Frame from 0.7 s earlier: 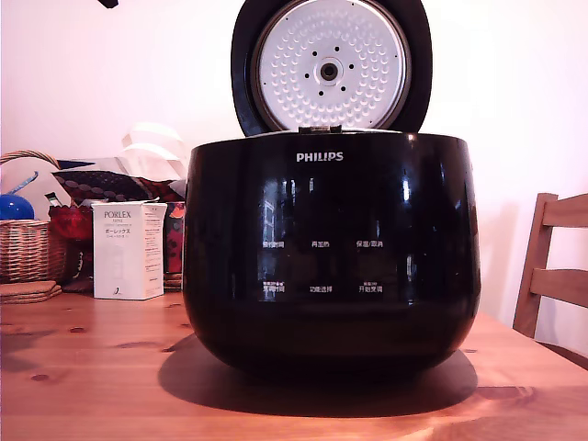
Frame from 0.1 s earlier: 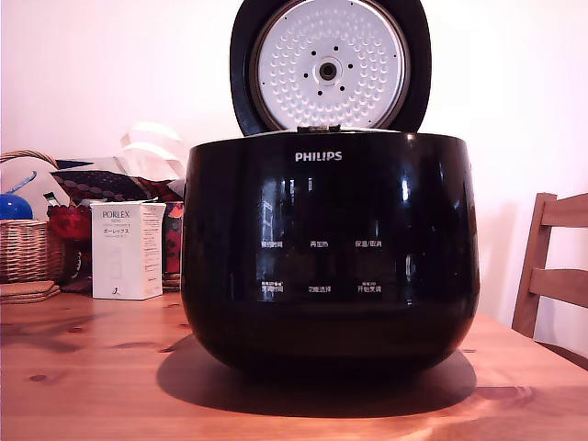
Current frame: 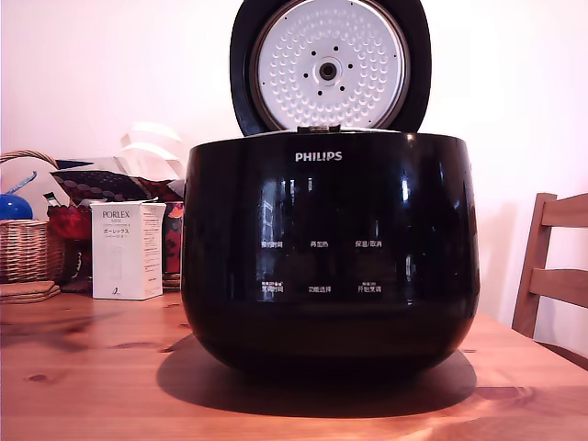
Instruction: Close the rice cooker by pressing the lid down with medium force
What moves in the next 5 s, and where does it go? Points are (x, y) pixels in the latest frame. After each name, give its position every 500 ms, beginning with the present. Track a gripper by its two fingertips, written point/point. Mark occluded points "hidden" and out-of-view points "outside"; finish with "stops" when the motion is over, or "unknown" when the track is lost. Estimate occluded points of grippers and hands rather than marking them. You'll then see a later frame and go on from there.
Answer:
black rice cooker lid: (331, 66) (331, 66) (331, 66) (331, 66) (331, 66) (330, 64) (329, 65) (327, 68) (328, 80) (329, 90) (329, 87)
black robot gripper: outside outside outside outside (287, 22)/(294, 18) (281, 32)/(289, 29) (279, 44)/(287, 41) (281, 56)/(288, 53) (285, 74)/(293, 70) (288, 90)/(297, 87) (288, 85)/(296, 81)

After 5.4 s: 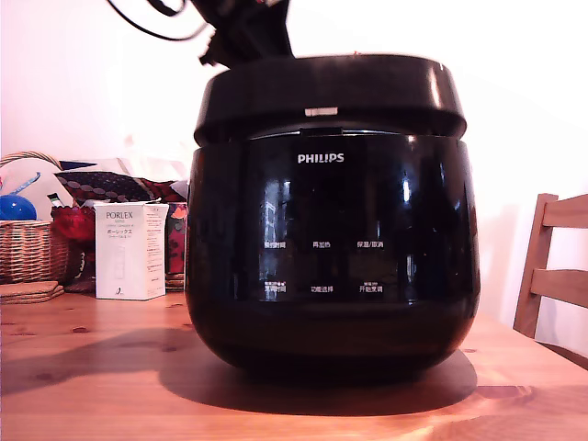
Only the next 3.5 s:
black robot gripper: (288, 90)/(297, 86) (272, 89)/(280, 85) (269, 88)/(276, 82) (268, 87)/(275, 80) (269, 85)/(277, 78) (267, 84)/(275, 76) (258, 83)/(266, 74) (248, 82)/(257, 71)

